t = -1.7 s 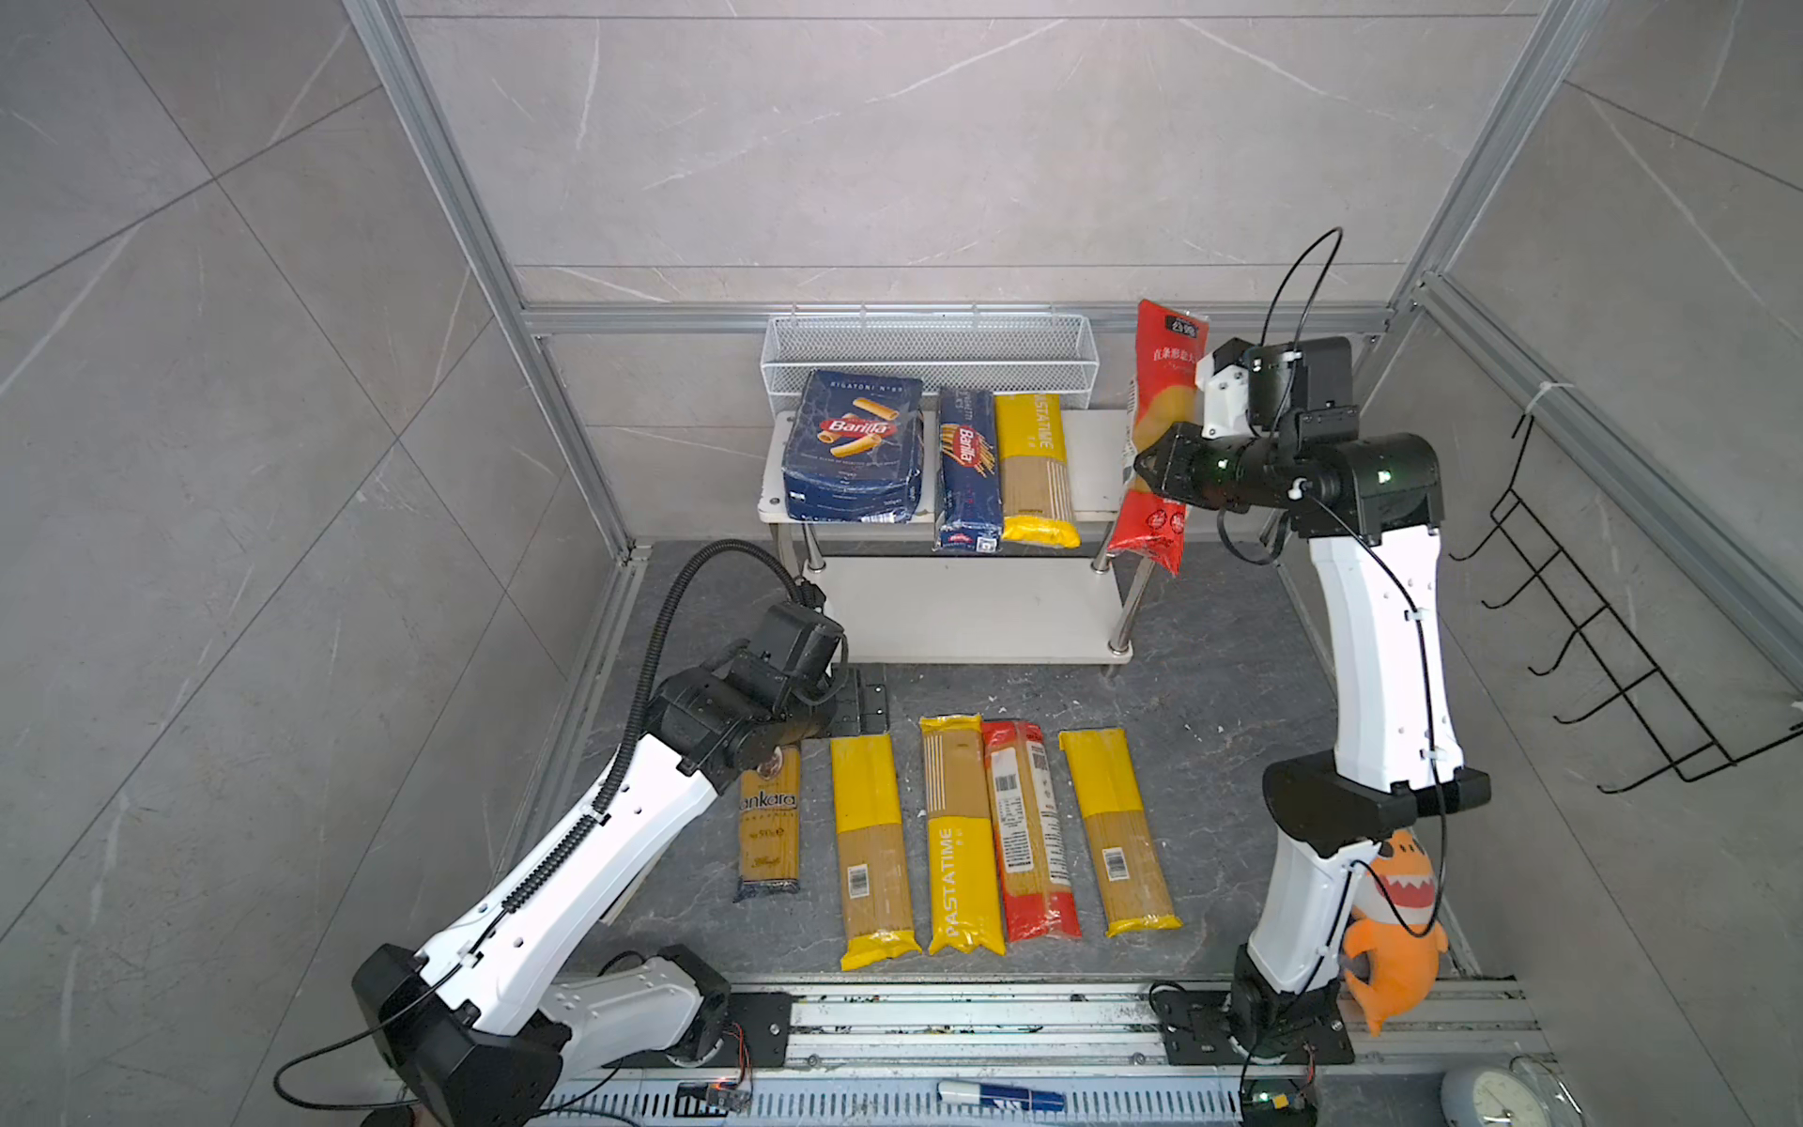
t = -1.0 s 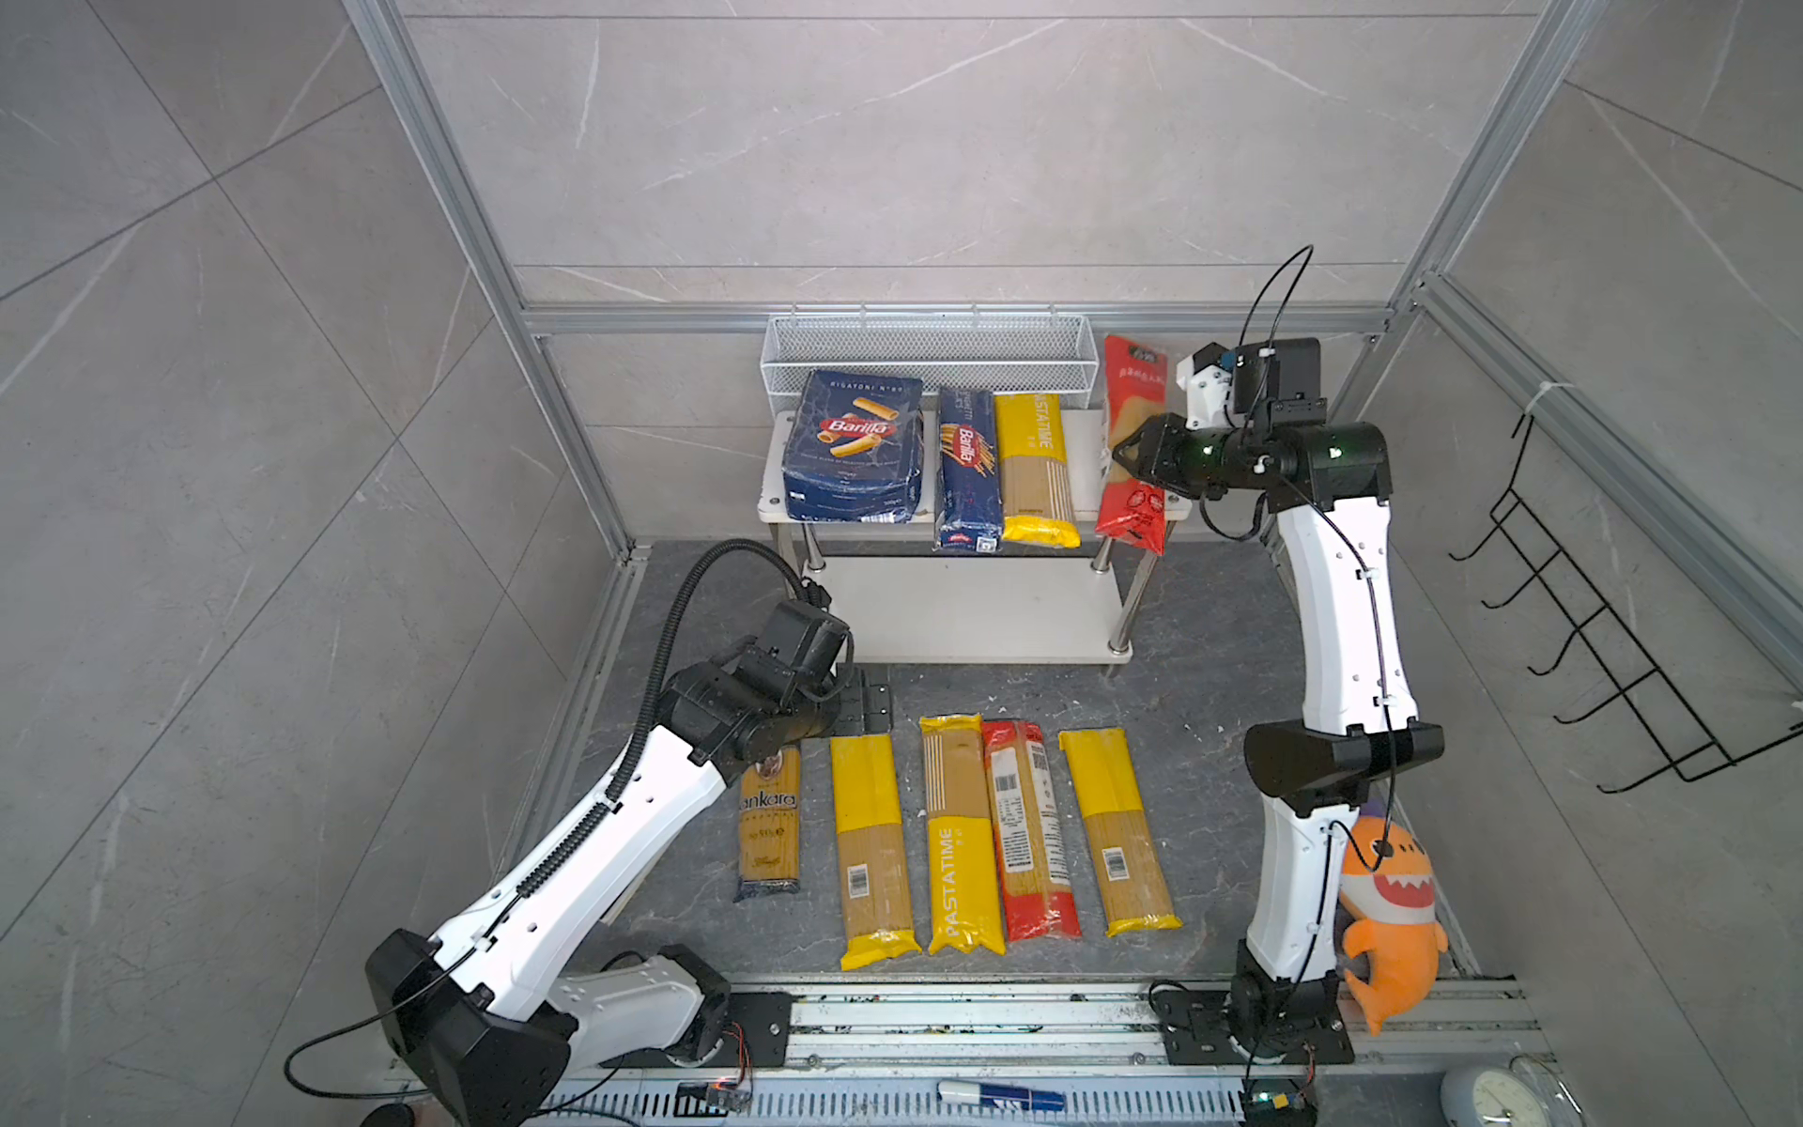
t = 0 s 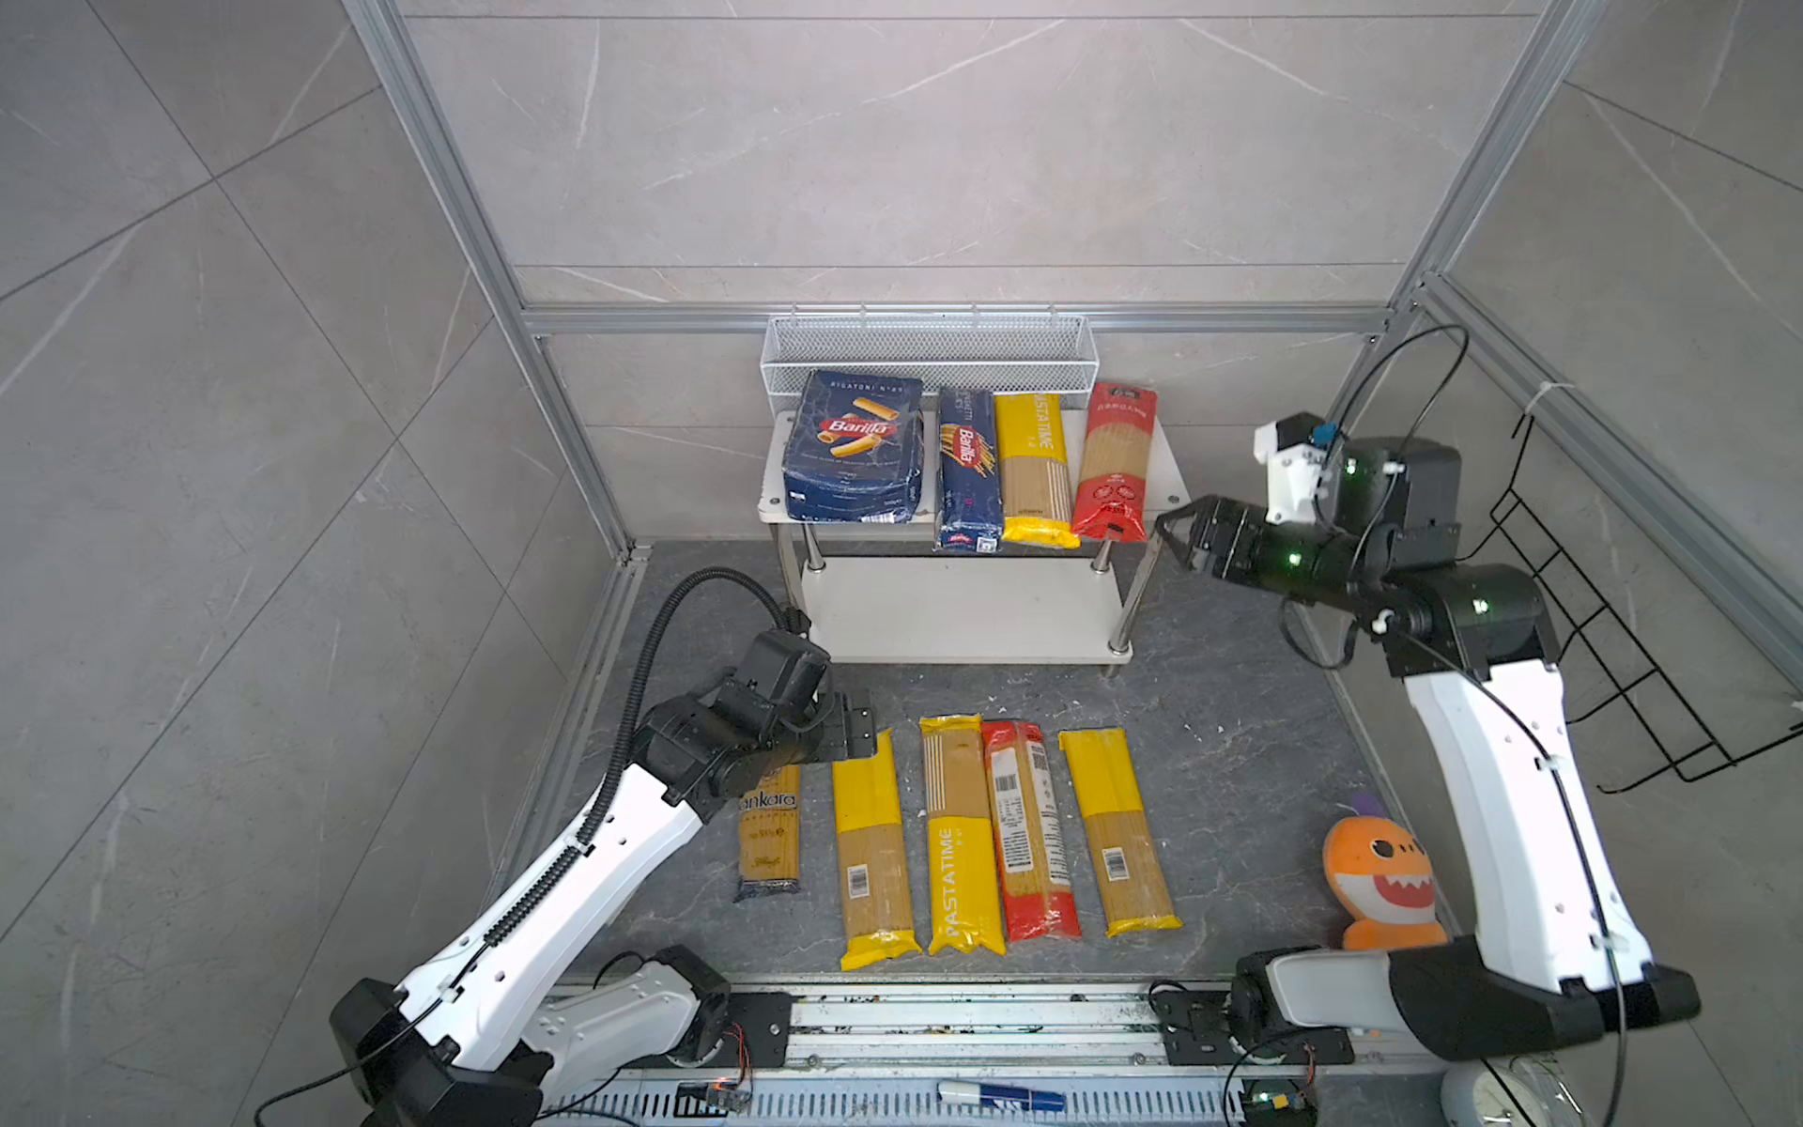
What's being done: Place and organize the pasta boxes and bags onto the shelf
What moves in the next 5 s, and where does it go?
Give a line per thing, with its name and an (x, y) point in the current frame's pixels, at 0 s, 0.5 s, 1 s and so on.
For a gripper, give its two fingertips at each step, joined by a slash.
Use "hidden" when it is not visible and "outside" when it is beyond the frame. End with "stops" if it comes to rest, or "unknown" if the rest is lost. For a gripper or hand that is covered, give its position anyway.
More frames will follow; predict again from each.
red spaghetti bag with white label: (1028, 828) (1028, 828) (1028, 828) (1028, 828) (1026, 823) (1021, 820) (1014, 815) (997, 801) (954, 752) (917, 701) (890, 647)
robot's left gripper: (797, 717)/(873, 710) (783, 799)/(854, 782) (782, 825)/(850, 802) (778, 820)/(846, 798) (772, 822)/(841, 799) (767, 826)/(836, 803) (766, 825)/(835, 802) (763, 824)/(833, 801) (760, 807)/(832, 786) (765, 785)/(839, 768) (764, 768)/(839, 753)
robot's right gripper: (1156, 523)/(1213, 536) (1081, 745)/(1134, 748) (1029, 837)/(1085, 830) (1011, 874)/(1071, 860) (1006, 876)/(1059, 864) (1013, 856)/(1031, 854) (1032, 870)/(1051, 866) (997, 842)/(1015, 839) (939, 783)/(955, 781) (912, 742)/(927, 742) (885, 679)/(899, 680)

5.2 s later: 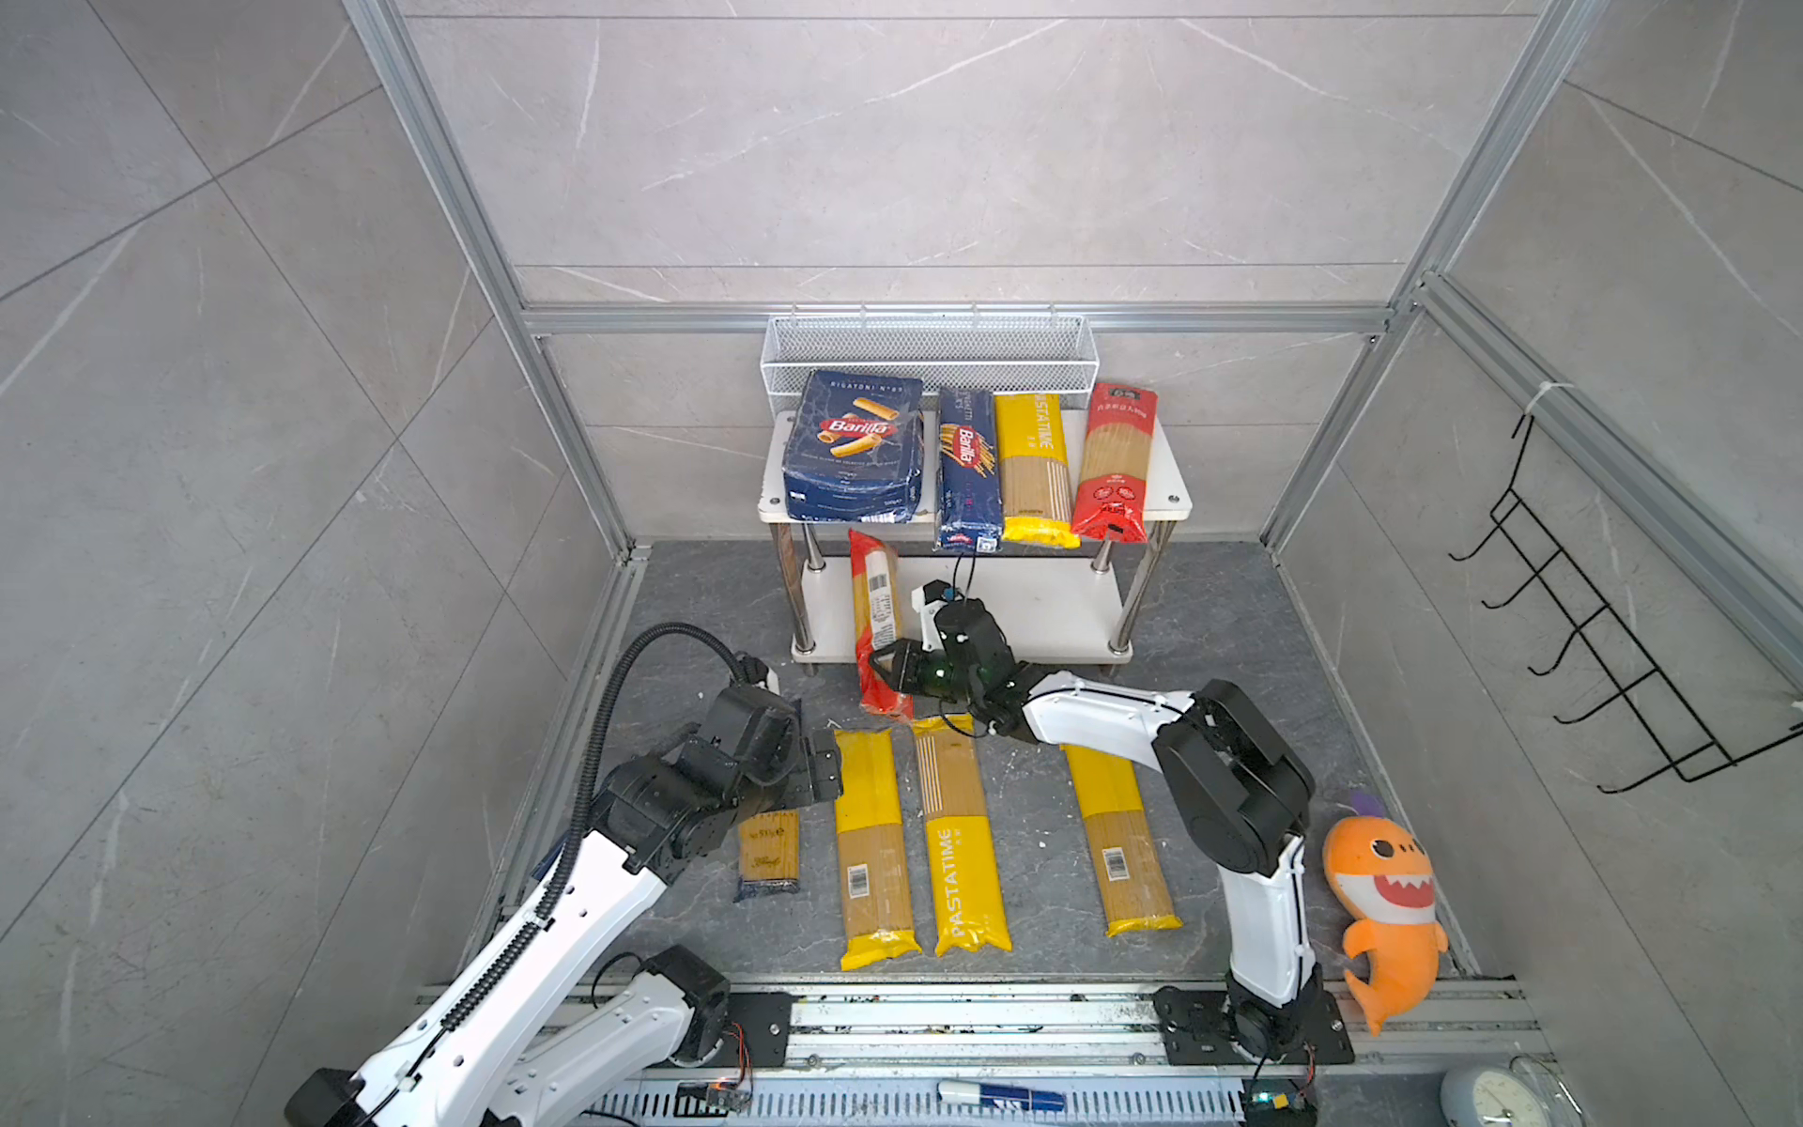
red spaghetti bag with white label: (879, 620) (853, 603) stops
robot's left gripper: (763, 764)/(838, 750) (761, 761)/(836, 748) (760, 760)/(833, 746) (758, 760)/(832, 746) (741, 773)/(815, 756) (742, 809)/(813, 786) (781, 828)/(845, 807) (815, 828)/(882, 817) (808, 824)/(875, 812) (795, 826)/(865, 813) (787, 820)/(858, 807)
robot's right gripper: (870, 657)/(883, 659) (833, 617)/(844, 620) (821, 601)/(847, 608) (842, 634)/(872, 641) (870, 691)/(901, 694) (899, 796)/(936, 786) (934, 865)/(999, 837) (944, 899)/(1012, 869) (936, 899)/(1005, 871) (935, 884)/(986, 867) (975, 885)/(1000, 879)

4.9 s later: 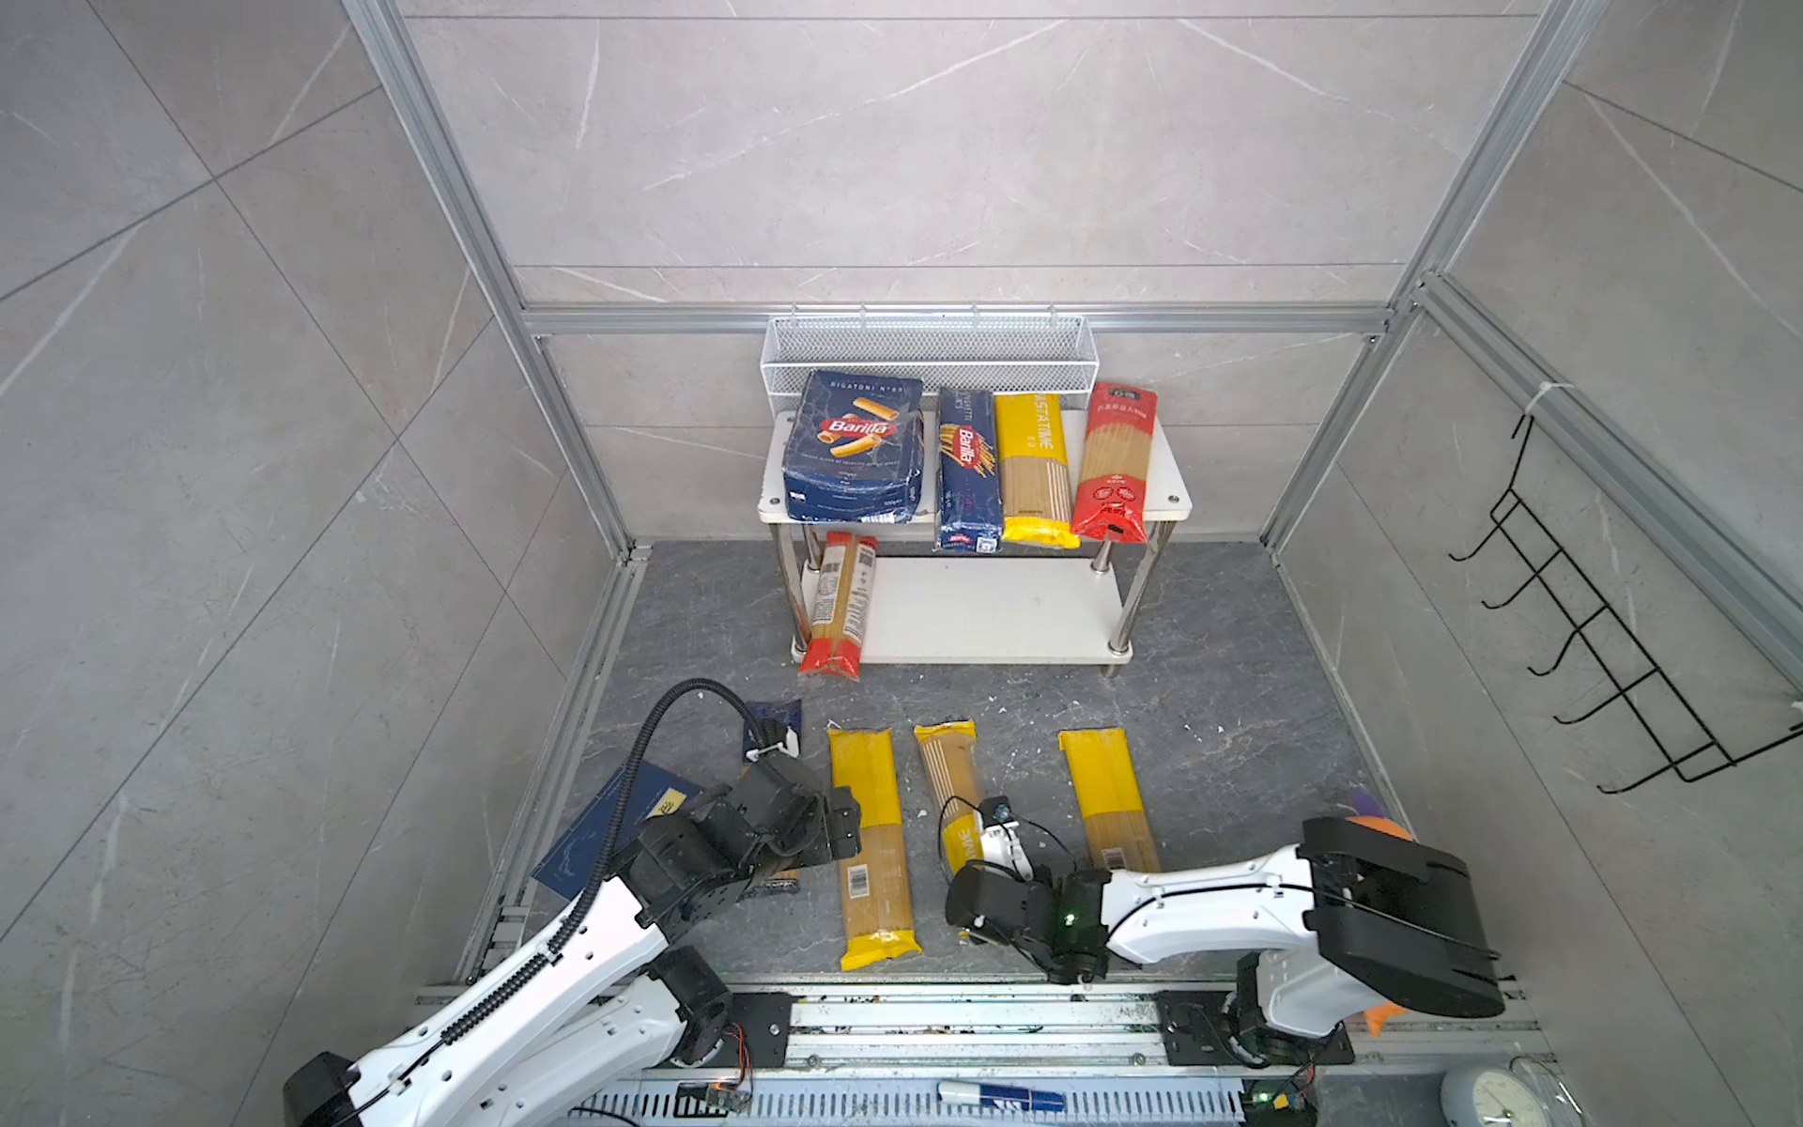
yellow Pastatime spaghetti bag: (964, 831) (975, 823) (966, 809) (959, 781) (936, 701) (915, 617) (893, 598) stops
robot's left gripper: (789, 820)/(860, 806) (782, 821)/(854, 807) (777, 817)/(849, 803) (776, 801)/(850, 788) (773, 791)/(849, 778) (769, 774)/(846, 763) (761, 770)/(838, 759) (762, 771)/(838, 759) (776, 786)/(849, 774) (851, 812)/(920, 811) (947, 821)/(1017, 837)
robot's right gripper: (968, 883)/(994, 877) (980, 873)/(1000, 871) (968, 855)/(982, 856) (959, 825)/(972, 827) (934, 741)/(946, 744) (910, 644)/(921, 650) (875, 606)/(900, 620) (881, 606)/(911, 622) (933, 680)/(968, 692) (1041, 762)/(1095, 776) (1100, 830)/(1162, 852)

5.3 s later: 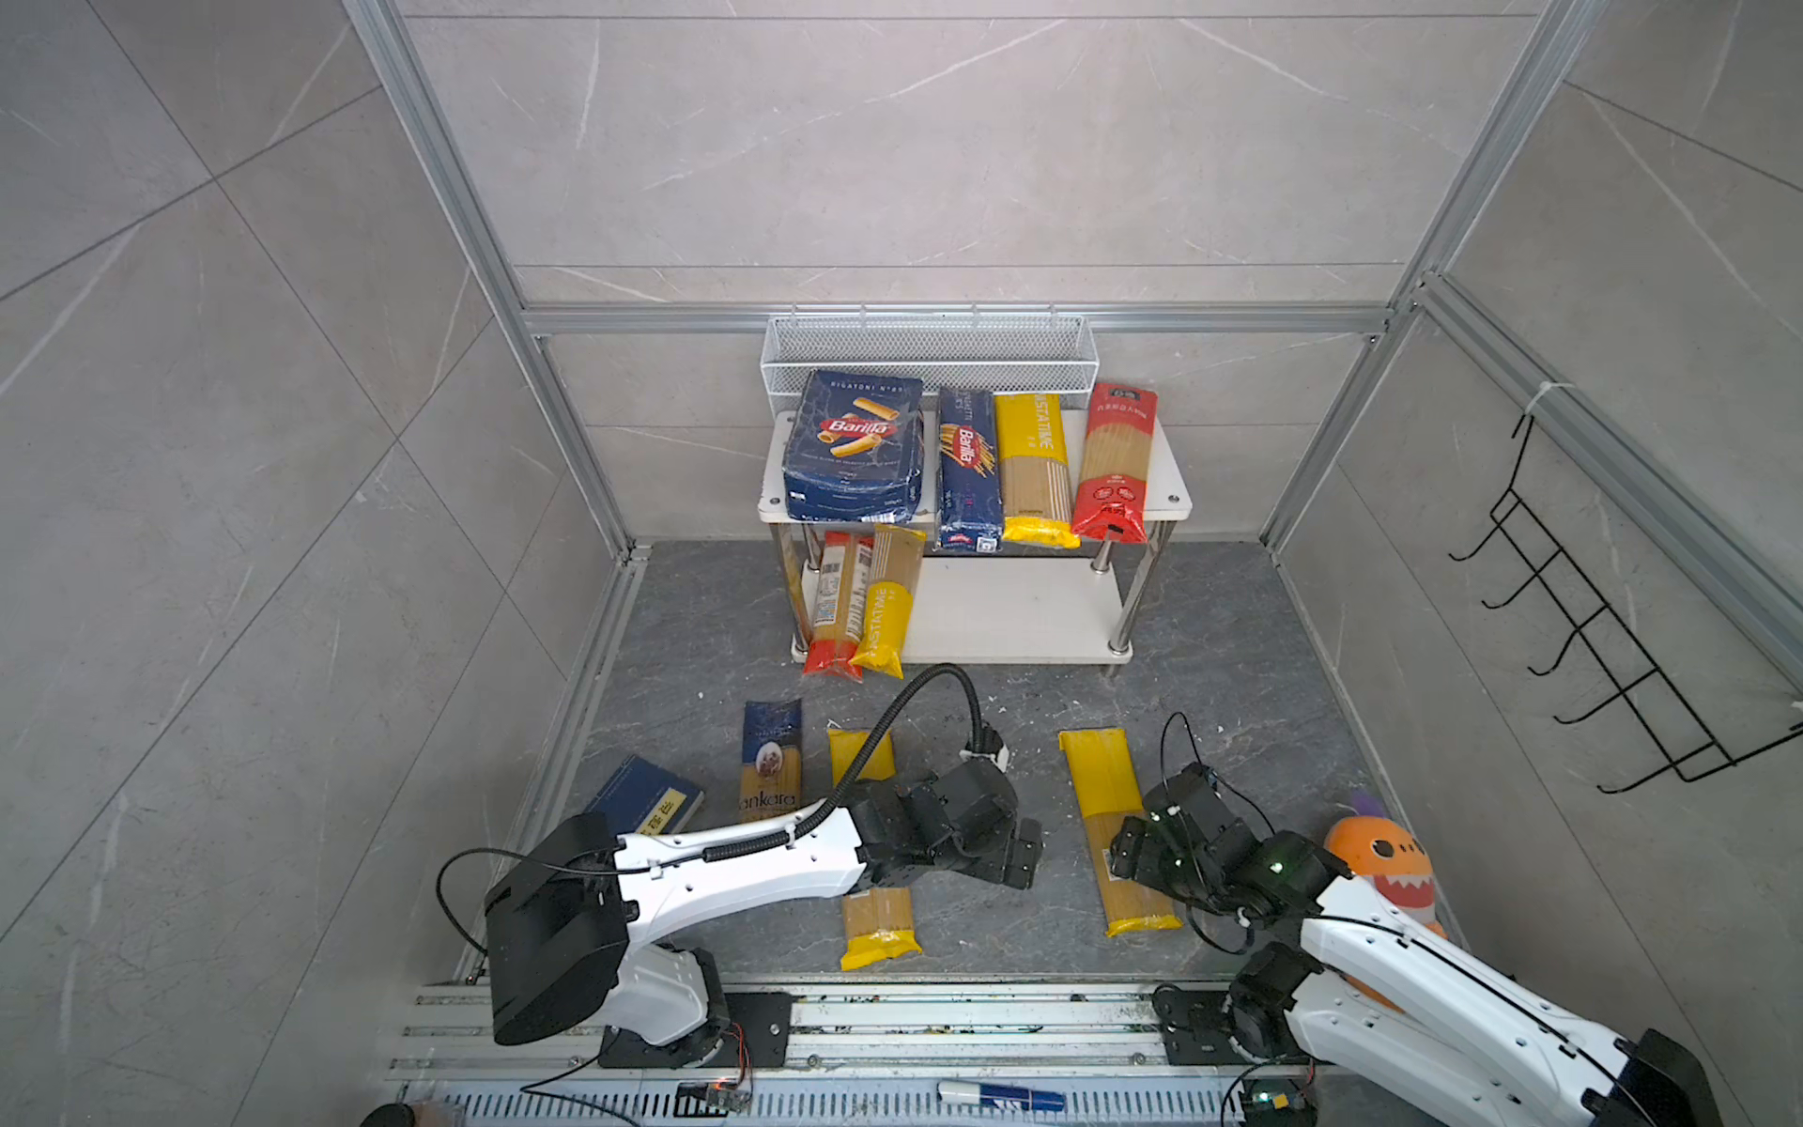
yellow spaghetti bag with barcode: (1118, 828) (1118, 828) (1110, 828) (1092, 819) (1073, 806) (1045, 807) (1015, 811) (995, 806) (987, 775) (966, 712) (952, 666)
robot's left gripper: (972, 825)/(1042, 844) (976, 821)/(1047, 841) (948, 816)/(1019, 835) (907, 818)/(979, 835) (900, 820)/(973, 837) (870, 809)/(945, 823) (840, 808)/(916, 817) (811, 811)/(888, 816) (810, 811)/(888, 817) (804, 798)/(880, 793) (803, 782)/(875, 773)
robot's right gripper: (1113, 847)/(1176, 872) (1113, 862)/(1178, 886) (1080, 878)/(1146, 889) (1059, 863)/(1127, 869) (1052, 835)/(1092, 839) (1034, 855)/(1062, 858) (1007, 870)/(1032, 870) (982, 839)/(1001, 846) (981, 802)/(998, 811) (958, 720)/(971, 731) (943, 634)/(959, 644)

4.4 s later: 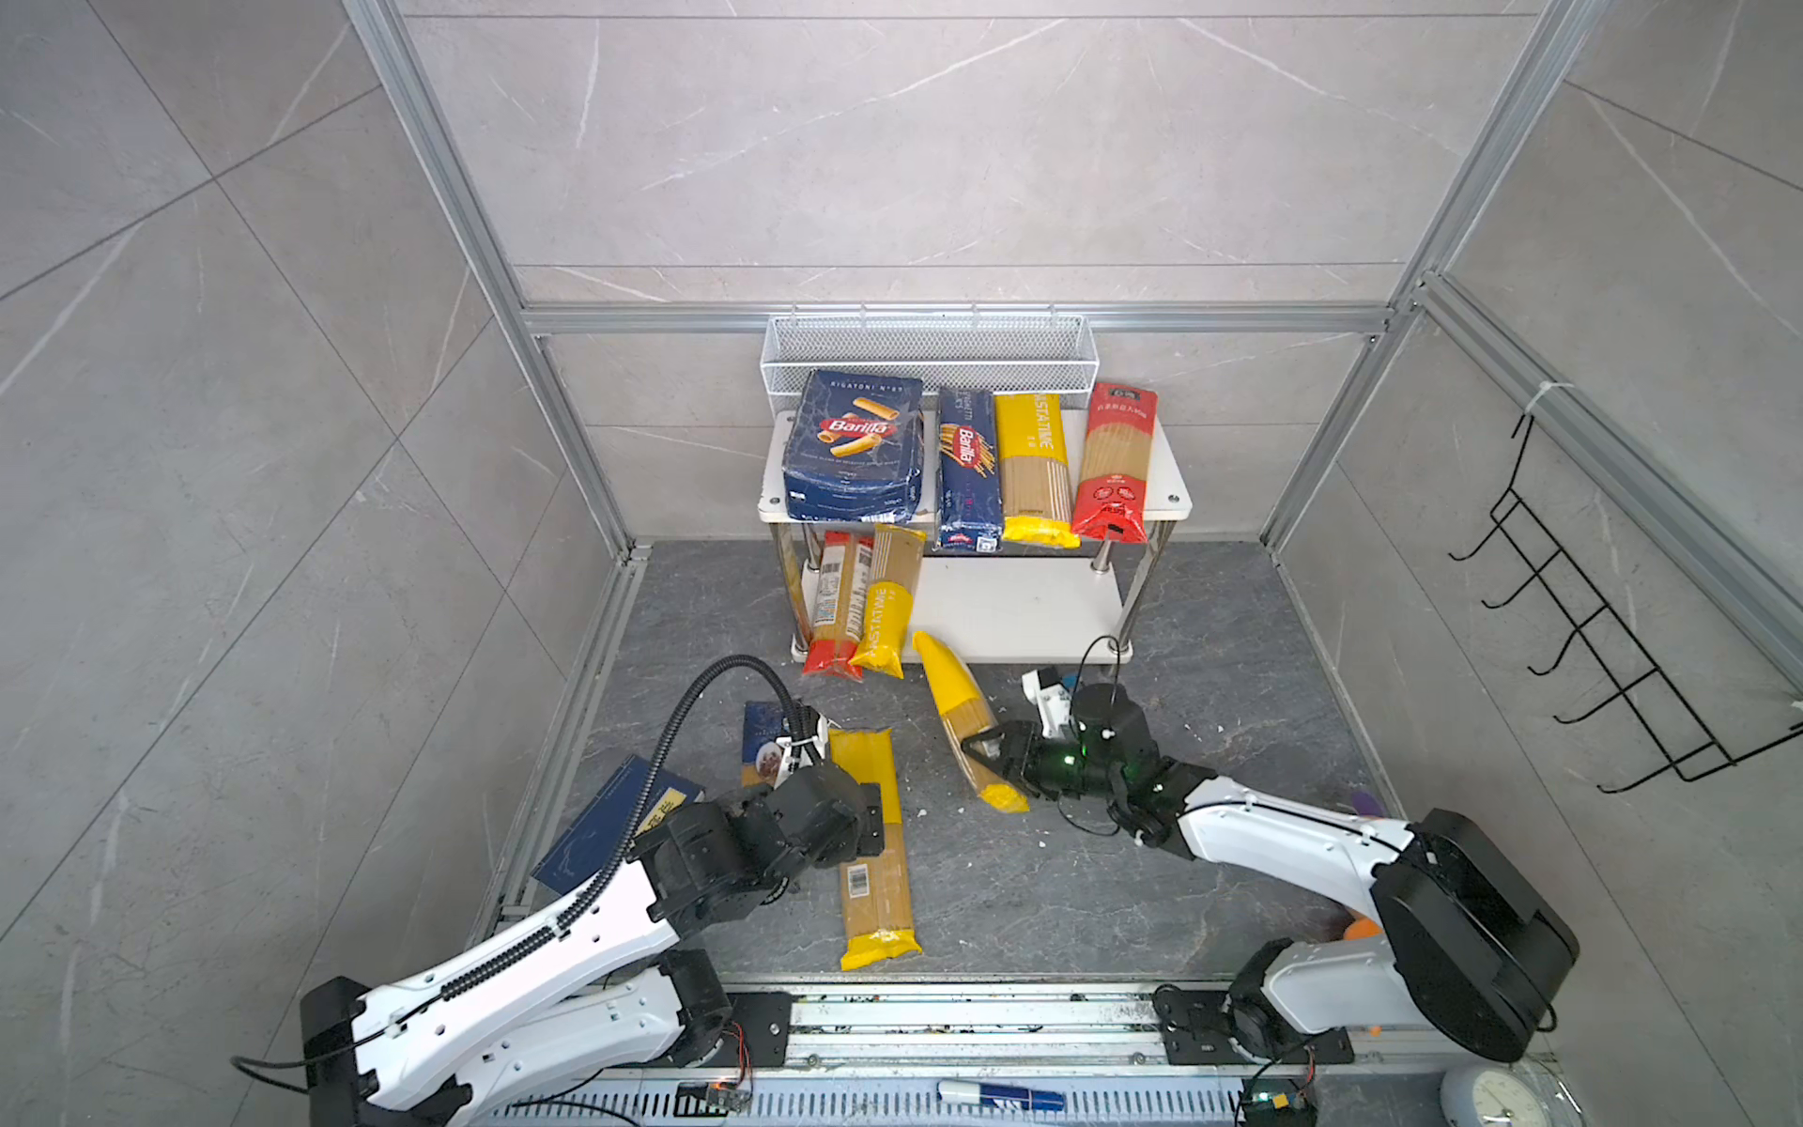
yellow spaghetti bag with barcode: (969, 721) (955, 675) (941, 630) (935, 611) stops
yellow spaghetti bag with barcode: (873, 848) (873, 848) (873, 848) (873, 848) (873, 848) (873, 848) (871, 846) (867, 842) (863, 838) (898, 828) (935, 812)
robot's left gripper: (802, 799)/(879, 796) (803, 784)/(876, 776) (804, 780)/(876, 771) (798, 777)/(868, 769) (775, 796)/(845, 784) (753, 828)/(821, 805) (721, 850)/(788, 821) (722, 850)/(789, 820) (722, 849)/(789, 819) (725, 848)/(793, 818) (739, 836)/(809, 806)
robot's right gripper: (962, 745)/(977, 756) (945, 645)/(959, 657) (930, 612)/(954, 624) (924, 618)/(956, 634) (948, 682)/(989, 693) (899, 876)/(952, 853) (844, 908)/(904, 877) (844, 906)/(906, 874) (863, 883)/(890, 872) (924, 876)/(943, 873) (942, 858)/(954, 861)

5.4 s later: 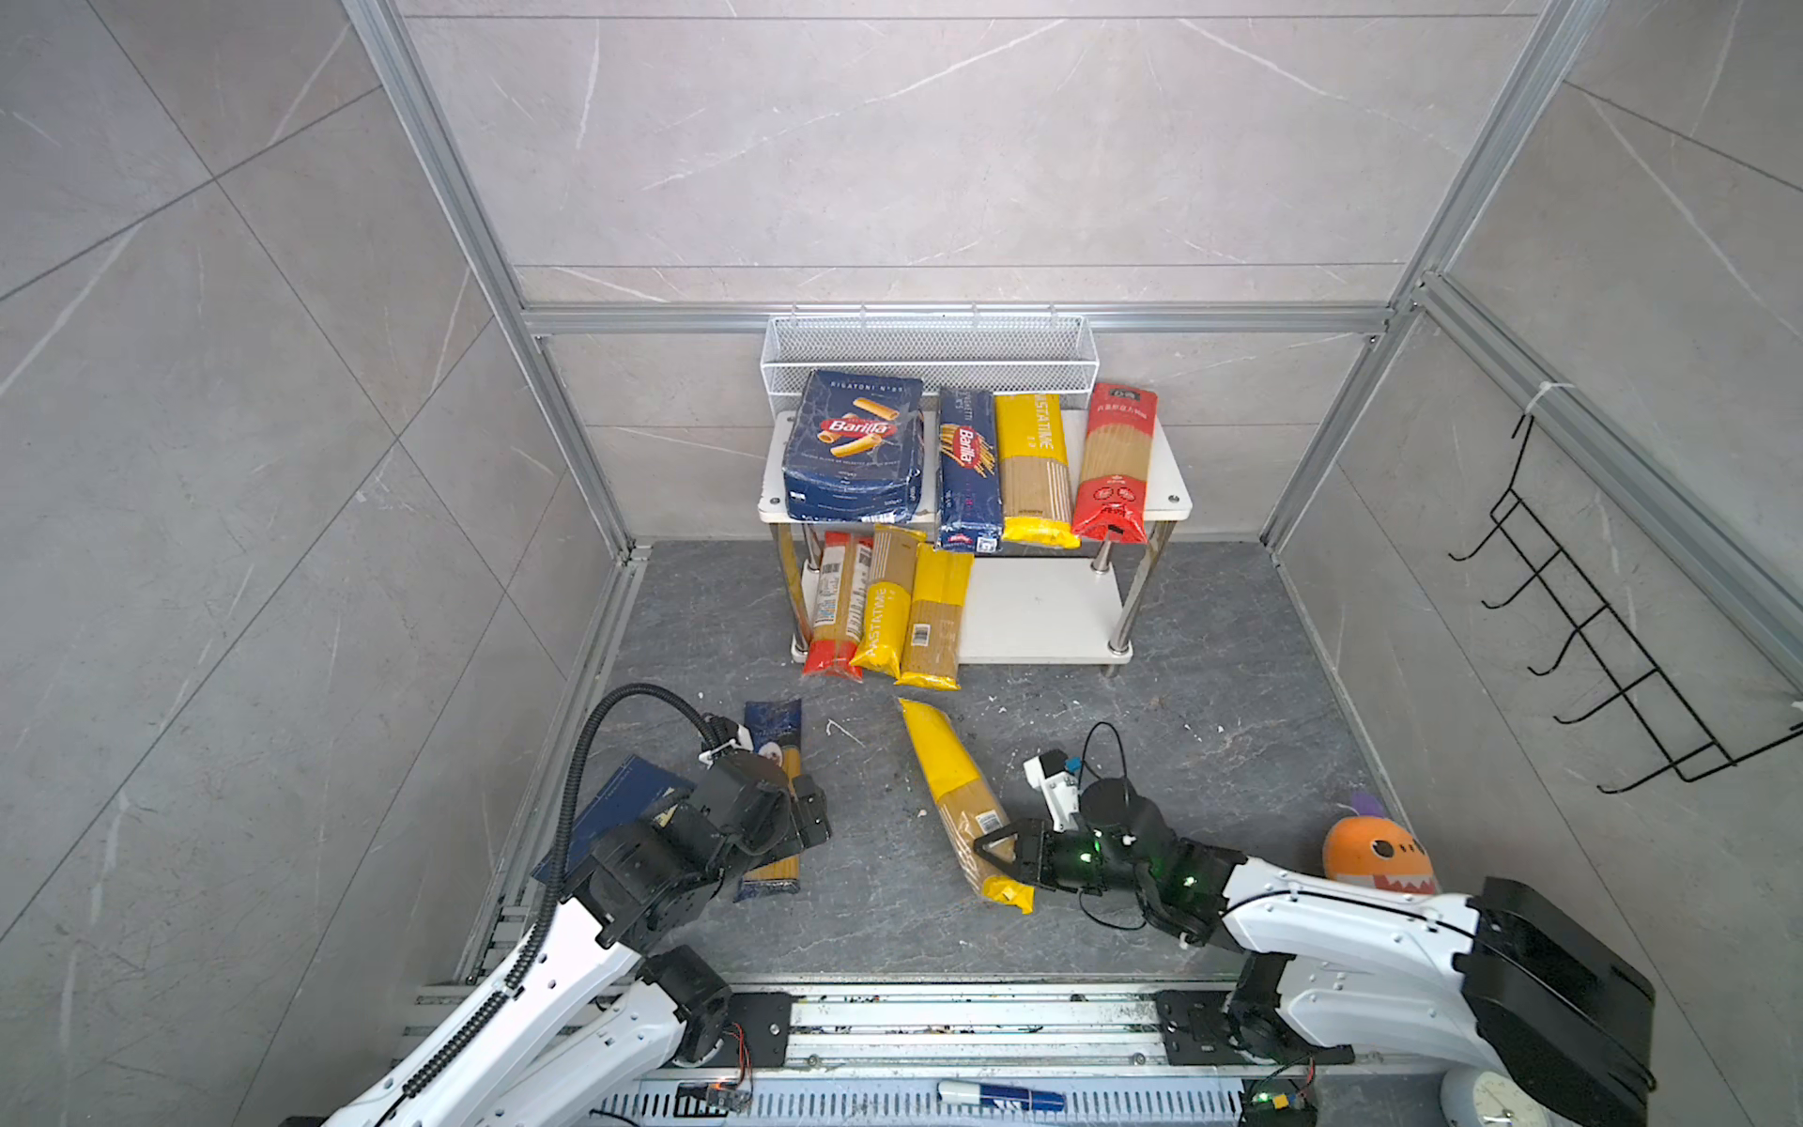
yellow spaghetti bag with barcode: (966, 803) (992, 786) (996, 770) (1002, 755) (1010, 728) (1004, 671) (996, 645) (989, 620) stops
robot's left gripper: (755, 821)/(826, 794) (767, 802)/(837, 777) (770, 787)/(841, 763) (770, 787)/(842, 763) (771, 787)/(842, 763) (778, 774)/(851, 753) (792, 754)/(865, 738) (786, 748)/(858, 731) (766, 784)/(837, 765) (745, 851)/(815, 821) (746, 853)/(813, 818)
robot's right gripper: (975, 847)/(985, 850) (999, 824)/(1007, 830) (1005, 801)/(1011, 810) (1010, 788)/(1015, 798) (1019, 768)/(1023, 778) (1010, 688)/(1015, 699) (990, 633)/(997, 642) (985, 618)/(1011, 638) (982, 679)/(1020, 691) (948, 777)/(1002, 771) (981, 800)/(1034, 788)

